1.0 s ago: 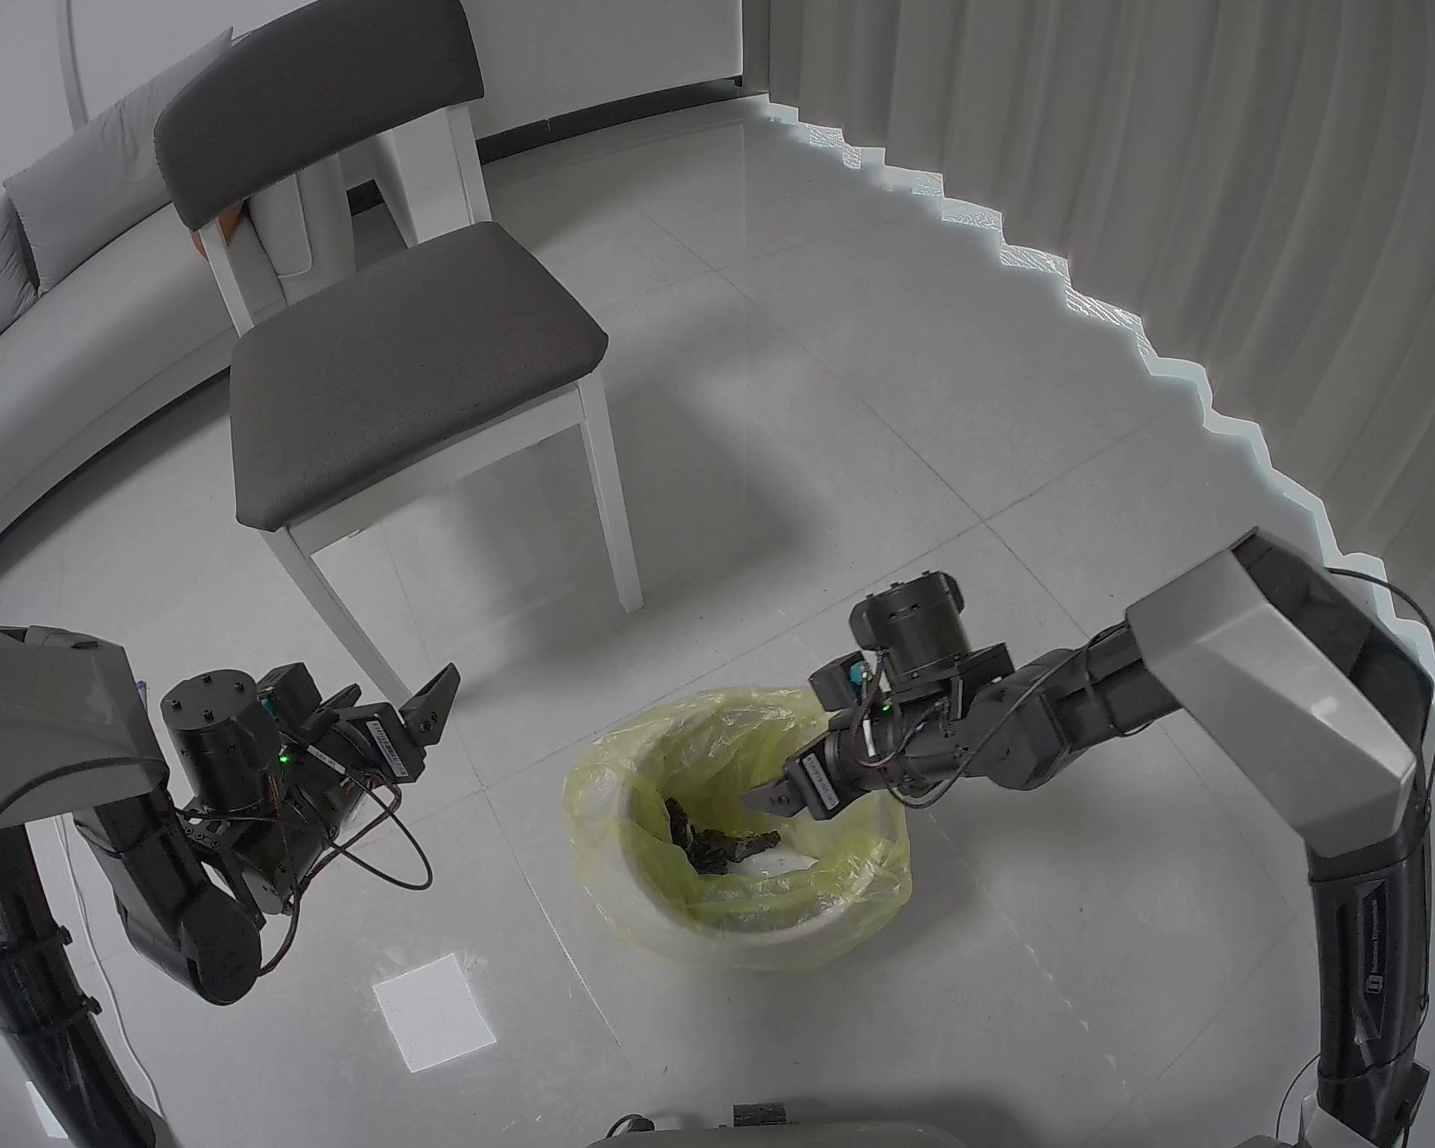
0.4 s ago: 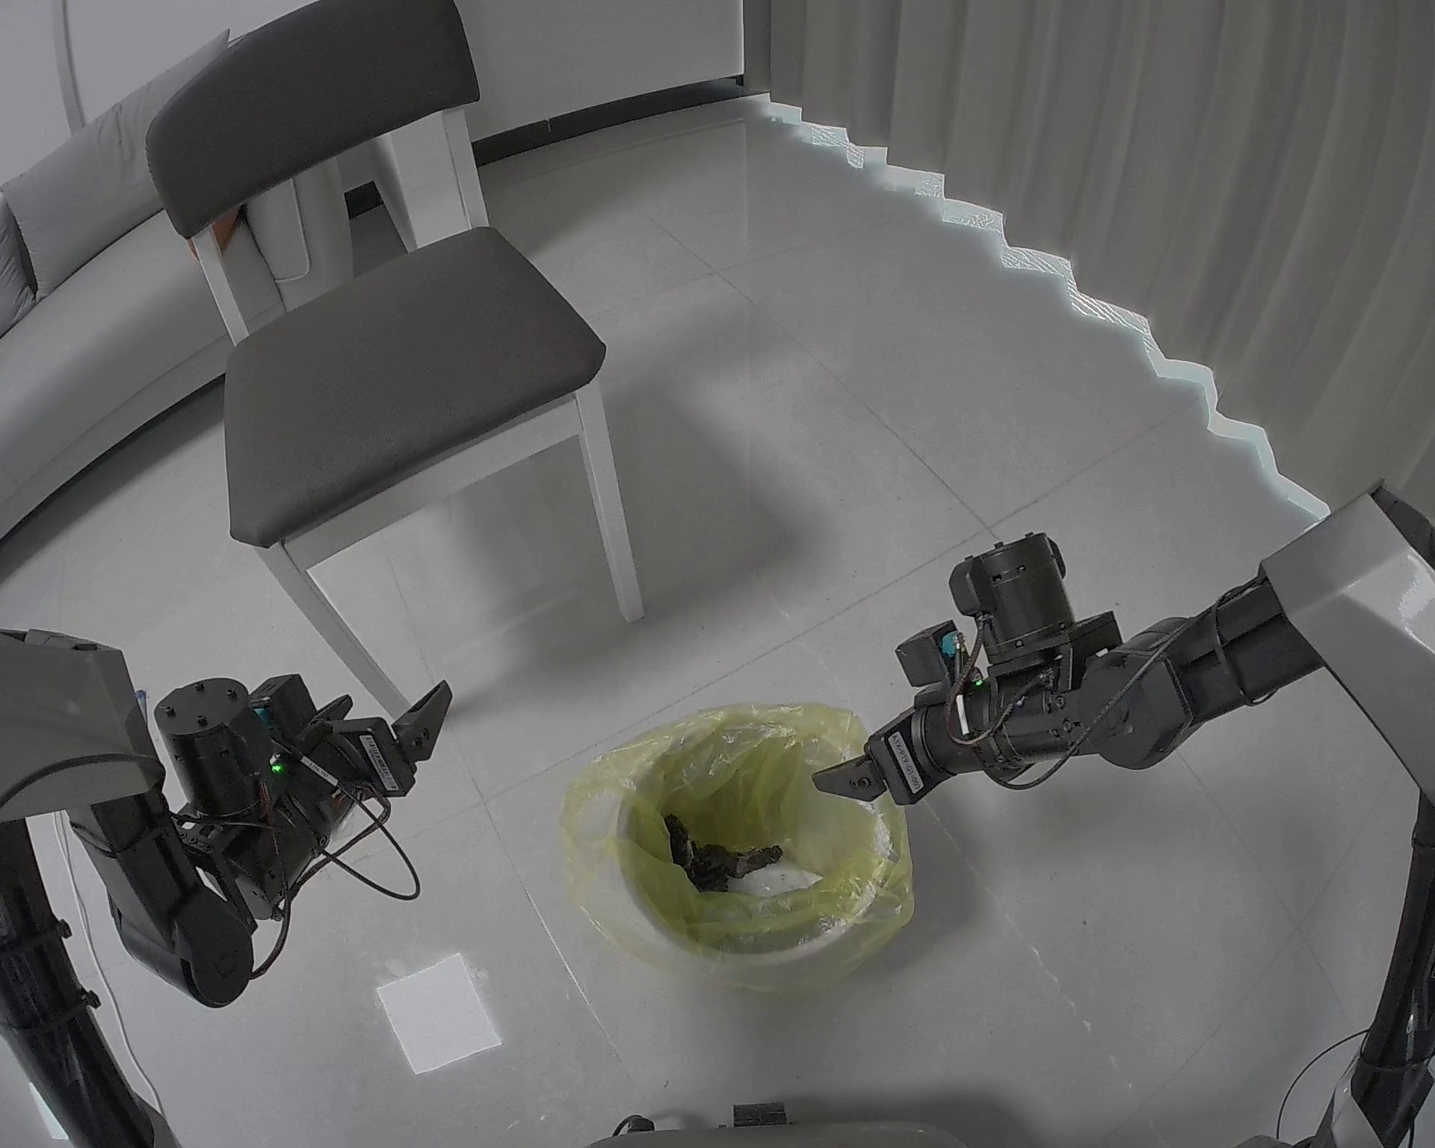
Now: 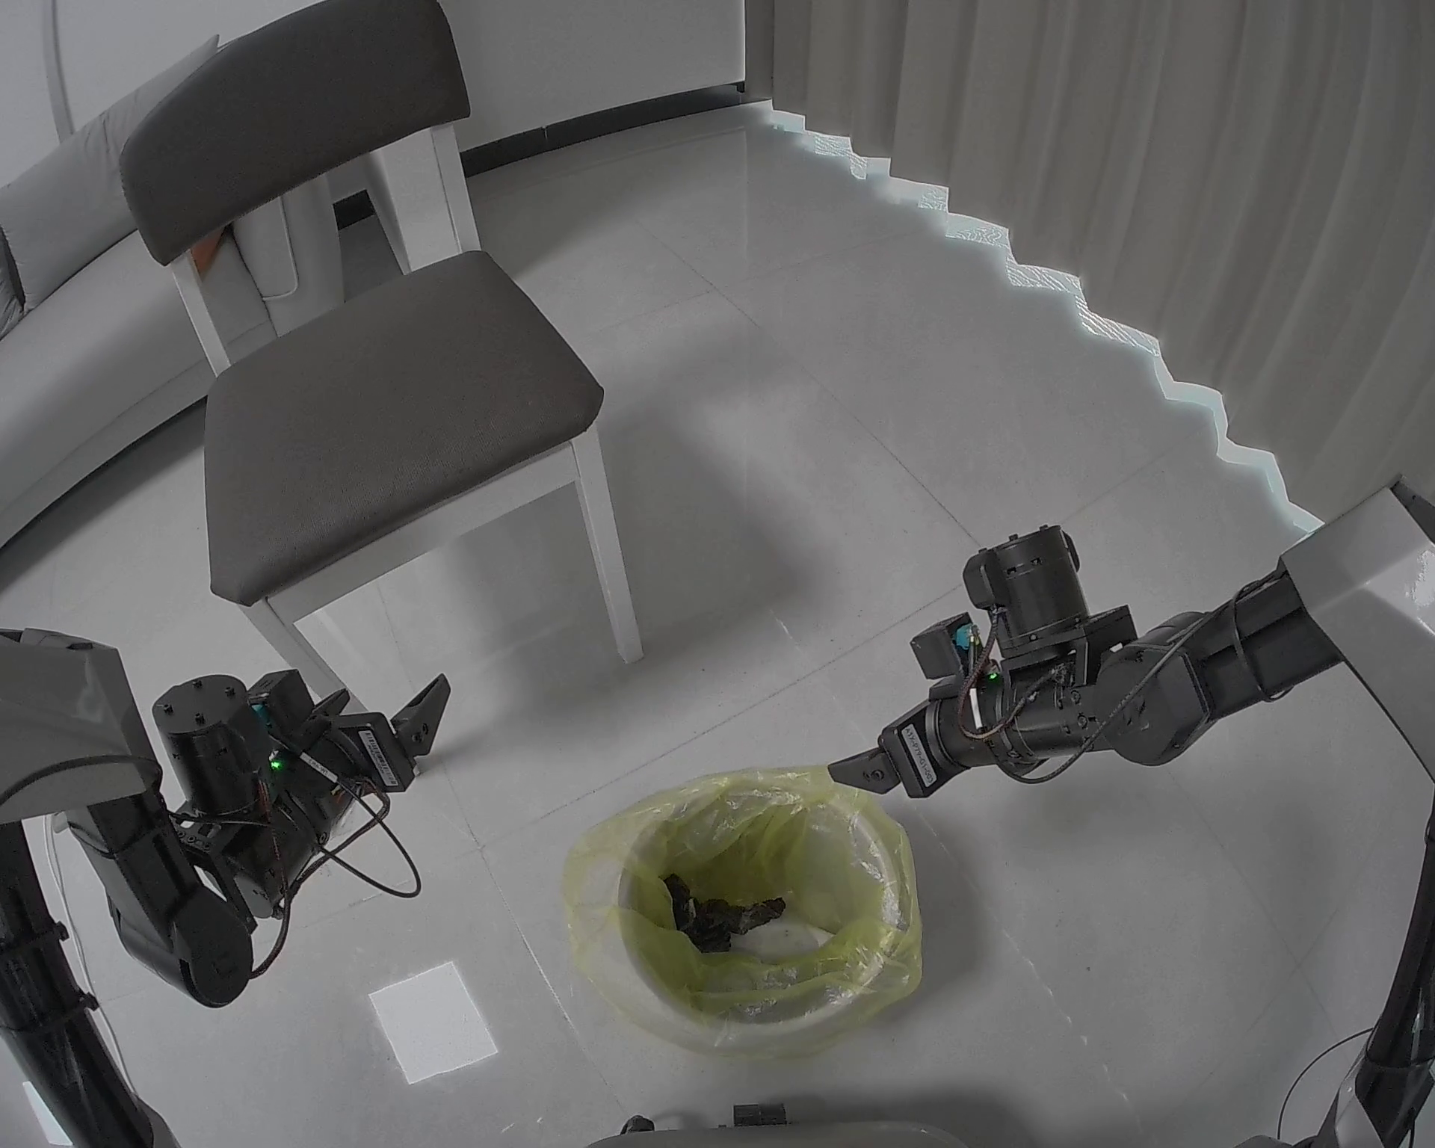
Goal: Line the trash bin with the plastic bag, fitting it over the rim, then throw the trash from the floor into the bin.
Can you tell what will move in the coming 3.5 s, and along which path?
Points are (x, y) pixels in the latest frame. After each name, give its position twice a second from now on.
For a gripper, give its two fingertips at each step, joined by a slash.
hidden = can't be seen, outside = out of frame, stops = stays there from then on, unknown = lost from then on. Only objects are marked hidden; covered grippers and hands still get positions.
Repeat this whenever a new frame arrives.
robot's left gripper: (350, 701)/(446, 693) (325, 705)/(423, 705) (199, 639)/(301, 639) (16, 713)/(91, 739) (24, 923)/(110, 963) (51, 953)/(140, 985) (25, 952)/(99, 956) (58, 960)/(152, 995)
robot's right gripper: (834, 770)/(922, 714) (906, 665)/(1002, 611) (1185, 536)/(1281, 501) (1428, 708)/outside (1388, 929)/outside (1397, 918)/outside (1378, 936)/outside (1363, 953)/outside

